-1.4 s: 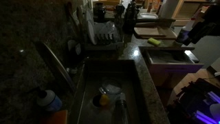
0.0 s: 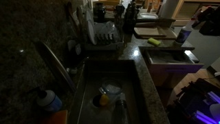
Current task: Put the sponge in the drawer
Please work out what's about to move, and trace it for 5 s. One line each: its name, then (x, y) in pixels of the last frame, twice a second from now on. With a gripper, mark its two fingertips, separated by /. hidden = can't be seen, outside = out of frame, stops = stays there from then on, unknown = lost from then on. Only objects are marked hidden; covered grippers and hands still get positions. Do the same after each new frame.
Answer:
gripper: (203, 33)/(193, 27) (204, 27)/(191, 26) (203, 26)/(191, 25) (192, 25)/(183, 27) (178, 23)/(171, 27) (172, 25)/(167, 29) (164, 29)/(162, 33) (164, 35)/(160, 36) (163, 37)/(158, 38) (160, 39)/(156, 41) (159, 40)/(155, 42)

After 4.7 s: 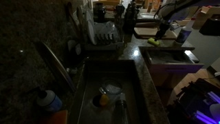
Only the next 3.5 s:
yellow-green sponge: (154, 42) (154, 42) (154, 42) (154, 42) (154, 42) (161, 44) (171, 49) (176, 54)
gripper: (160, 39)/(156, 41) (158, 40)/(155, 42) (158, 41)/(154, 43) (157, 42)/(154, 44) (156, 43)/(155, 44) (163, 45)/(163, 45) (176, 50)/(175, 50) (181, 55)/(178, 56)

